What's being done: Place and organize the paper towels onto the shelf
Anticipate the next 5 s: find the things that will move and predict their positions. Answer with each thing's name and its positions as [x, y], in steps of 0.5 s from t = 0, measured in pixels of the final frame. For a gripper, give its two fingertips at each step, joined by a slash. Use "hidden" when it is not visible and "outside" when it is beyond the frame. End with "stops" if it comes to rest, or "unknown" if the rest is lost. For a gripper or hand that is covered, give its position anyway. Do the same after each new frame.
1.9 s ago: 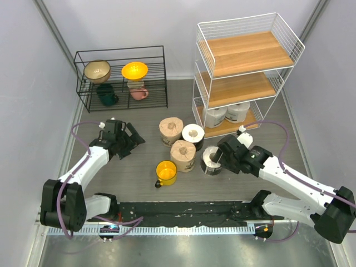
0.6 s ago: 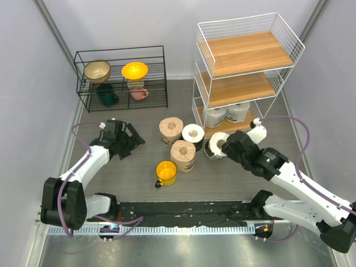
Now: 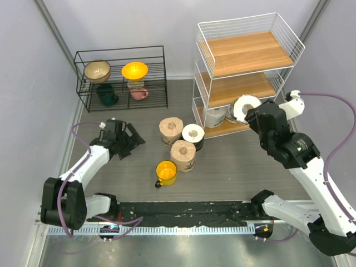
black-wrapped paper roll: [244, 110] [252, 99] [259, 91] [262, 84] [257, 80] [255, 78] [255, 77] [255, 76] [253, 73] stops
robot's right gripper: [251, 111]/[258, 117] [259, 100]/[266, 106] [266, 92]/[273, 98] [269, 82]/[275, 88] [266, 78]/[272, 84] [264, 77]/[269, 83] [260, 75]/[268, 85] [264, 72]/[271, 82] [261, 78]/[269, 87] [241, 113]/[251, 123] [200, 137]/[213, 144]

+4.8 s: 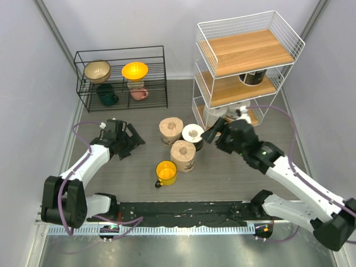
black-wrapped paper roll: [193, 137] [193, 137] [193, 137] [193, 137] [198, 138] [218, 138] [237, 120] [241, 99] [236, 92] [231, 87] [231, 83]
robot's right gripper: [203, 134]/[216, 141] [201, 133]/[213, 141] [197, 133]/[208, 141] [196, 134]/[205, 140] [201, 134]/[208, 139] [224, 142]/[232, 147] [246, 114]/[254, 120] [253, 96]/[261, 103] [241, 86]/[248, 93] [240, 79]/[247, 86] [241, 77]/[246, 84]

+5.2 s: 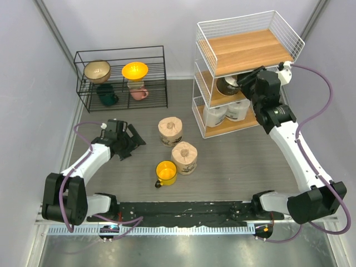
brown-wrapped paper roll: [184, 158] [184, 158] [184, 158] [184, 158] [184, 158] [184, 158] [184, 158] [184, 158] [184, 158] [188, 146] [197, 117]
robot's right gripper: [241, 76]/[246, 83] [241, 76]/[247, 84] [246, 76]/[253, 86] [259, 86]/[266, 96] [280, 92]/[286, 104] [288, 92]/[291, 105] [223, 116]/[233, 125] [193, 145]/[207, 151] [185, 150]/[199, 156] [190, 154]/[197, 156] [205, 119]/[211, 121]

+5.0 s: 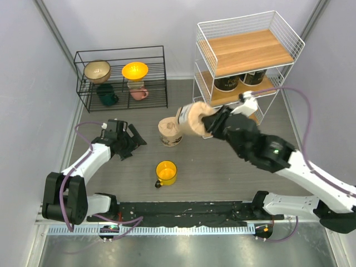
brown-wrapped paper roll: [196, 119] [250, 43] [250, 17] [262, 17] [275, 16] [270, 31] [273, 34] [268, 36] [267, 33] stops
robot's right gripper: [205, 119]/[211, 121] [260, 44]/[268, 50] [262, 19]/[271, 26] [268, 19]/[277, 24] [283, 17]/[290, 23] [278, 31]/[285, 37] [283, 34]/[290, 40] [277, 34]/[286, 41] [276, 29]/[288, 38] [267, 38]/[281, 47] [199, 87]/[215, 88]

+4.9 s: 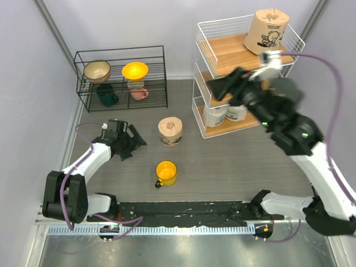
brown-wrapped paper roll: [170, 131] [170, 131] [170, 131] [170, 132] [170, 132] [167, 116] [160, 61] [256, 26] [250, 20] [246, 18] [243, 24]
robot's right gripper: [206, 82]/[221, 83] [173, 128]/[188, 130] [167, 130]/[182, 133] [172, 124]/[186, 128] [175, 126]/[181, 128] [169, 118]/[175, 119] [163, 60]/[170, 61] [275, 17]/[282, 22] [267, 18]/[275, 24] [249, 20]/[257, 24] [252, 21]/[258, 25]

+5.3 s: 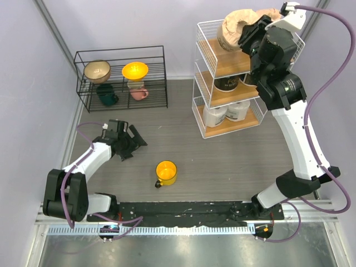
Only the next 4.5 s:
brown-wrapped paper roll: [239, 30] [241, 35] [240, 40] [239, 40] [238, 37] stops
robot's left gripper: [133, 155]/[146, 144] [133, 155]/[146, 144] [133, 155]/[146, 144] [133, 155]/[146, 144] [133, 155]/[146, 144] [136, 147]/[149, 136] [142, 140]/[156, 131] [144, 144]/[159, 137] [147, 147]/[161, 140] [147, 148]/[162, 140]
robot's right gripper: [247, 27]/[254, 31] [251, 34]/[257, 37] [249, 37]/[256, 41] [248, 31]/[261, 39] [273, 43]/[287, 53] [270, 88]/[289, 98] [280, 98]/[294, 110] [276, 93]/[292, 101] [275, 89]/[289, 95] [272, 94]/[285, 99]

